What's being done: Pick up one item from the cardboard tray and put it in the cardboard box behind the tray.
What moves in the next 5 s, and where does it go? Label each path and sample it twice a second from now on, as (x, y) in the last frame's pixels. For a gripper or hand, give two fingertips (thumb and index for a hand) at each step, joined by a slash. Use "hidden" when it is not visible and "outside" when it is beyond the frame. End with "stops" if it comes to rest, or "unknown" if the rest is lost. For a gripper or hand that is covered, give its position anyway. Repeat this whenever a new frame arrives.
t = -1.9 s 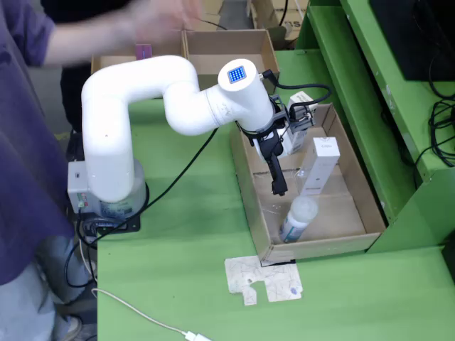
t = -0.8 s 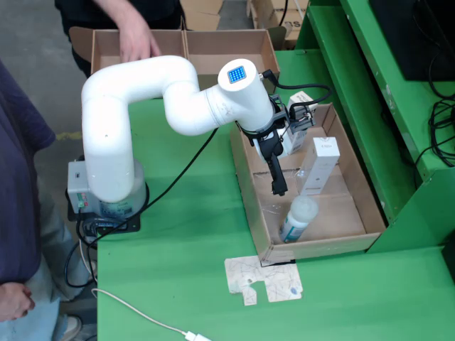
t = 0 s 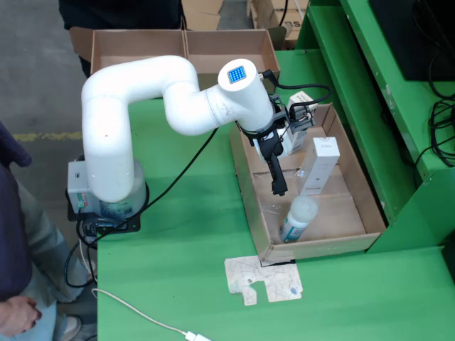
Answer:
dark red carton: hidden hidden hidden hidden (279, 81) (318, 176) (334, 215) stops
hand of person in black on the right: outside outside outside outside (280, 72)/(289, 86) (319, 147)/(319, 170) outside outside outside outside outside
hand of person in purple on the left: (35, 302)/(40, 315) (29, 305)/(34, 317) (30, 299)/(34, 311) (43, 280)/(44, 292) (41, 261)/(39, 273) (14, 241)/(13, 252) outside outside outside outside outside

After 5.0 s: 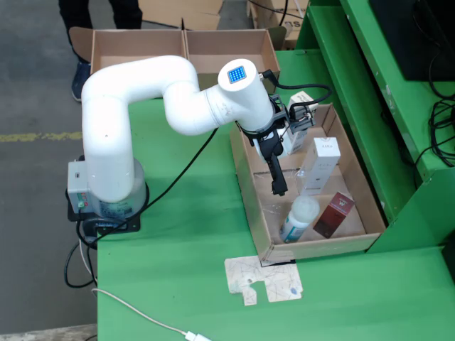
black robot gripper: (280, 193)/(270, 141) (280, 193)/(270, 141) (282, 193)/(272, 141) (289, 202)/(277, 149) (292, 212)/(282, 158) (296, 217)/(285, 163) (296, 221)/(285, 167) (296, 223)/(286, 169) (297, 225)/(286, 171) (297, 227)/(286, 173) (298, 230)/(287, 176)

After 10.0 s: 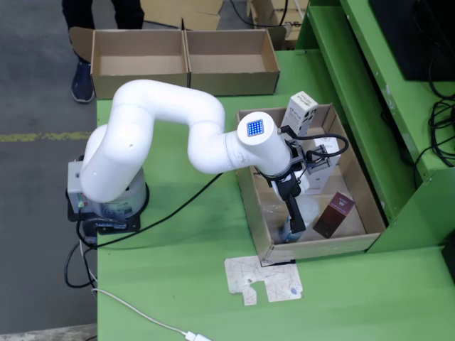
black robot gripper: (299, 231)/(288, 177) (299, 231)/(288, 177) (301, 233)/(290, 179) (303, 234)/(291, 180) (306, 236)/(295, 182) (310, 239)/(298, 185) (314, 242)/(302, 188) (317, 244)/(304, 190) (316, 242)/(304, 188) (314, 242)/(302, 188) (312, 241)/(300, 187)

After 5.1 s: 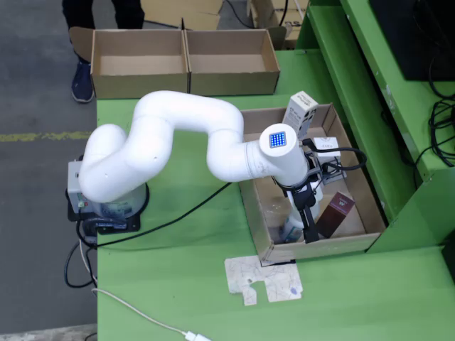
white bottle with teal label: (299, 220) (299, 220) (299, 220) (299, 220) (299, 219) (299, 218) (299, 218) (299, 218) (299, 219) (297, 218) (298, 208)
black robot gripper: (311, 241)/(299, 187) (311, 240)/(300, 188) (311, 239)/(300, 188) (311, 239)/(300, 189) (310, 233)/(301, 194) (308, 228)/(302, 199) (308, 227)/(302, 200) (308, 227)/(302, 200) (309, 228)/(303, 202) (308, 228)/(302, 201) (308, 218)/(303, 192)

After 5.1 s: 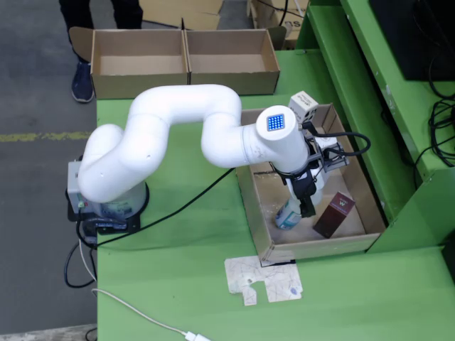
white bottle with teal label: (299, 206) (296, 195) (296, 194) (297, 194) (297, 193) (321, 191) (350, 186) (360, 187) (359, 187) (351, 185) (329, 181)
black robot gripper: (309, 216)/(303, 190) (305, 205)/(299, 178) (305, 204)/(300, 178) (305, 204)/(300, 178) (306, 204)/(300, 178) (327, 201)/(320, 174) (356, 193)/(348, 167) (368, 193)/(359, 166) (368, 193)/(359, 166) (360, 192)/(351, 165) (340, 190)/(332, 162)

